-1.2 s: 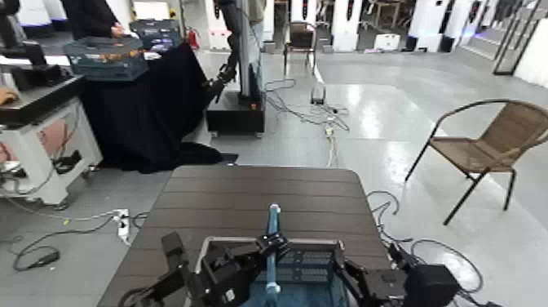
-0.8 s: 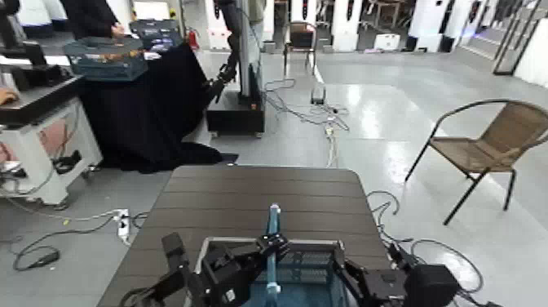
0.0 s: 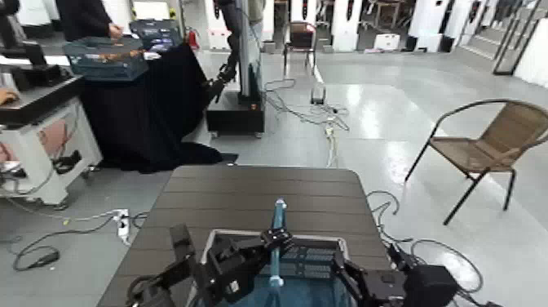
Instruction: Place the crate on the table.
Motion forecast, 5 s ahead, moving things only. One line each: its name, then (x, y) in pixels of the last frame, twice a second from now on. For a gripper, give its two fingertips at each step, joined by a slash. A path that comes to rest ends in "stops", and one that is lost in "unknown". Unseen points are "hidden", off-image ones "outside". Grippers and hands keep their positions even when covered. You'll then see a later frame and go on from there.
blue crate with handles: (276, 280) (276, 270) (273, 260) (268, 257) (264, 256) stops
left gripper: (290, 234)/(291, 239) (290, 223)/(290, 228) (287, 212)/(287, 217) (283, 207)/(283, 212) (277, 206)/(277, 211) (273, 204)/(274, 210) (266, 198)/(266, 218) (245, 193)/(244, 216) (218, 190)/(216, 202) (195, 189)/(196, 200) (195, 217)/(198, 229)

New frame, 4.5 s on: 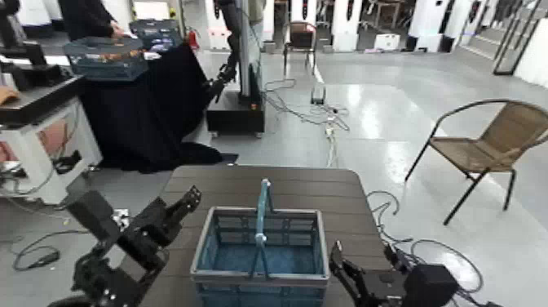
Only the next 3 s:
left gripper: (195, 189)/(196, 200) (195, 217)/(198, 229) (195, 245)/(200, 258) (199, 251)/(202, 262) stops

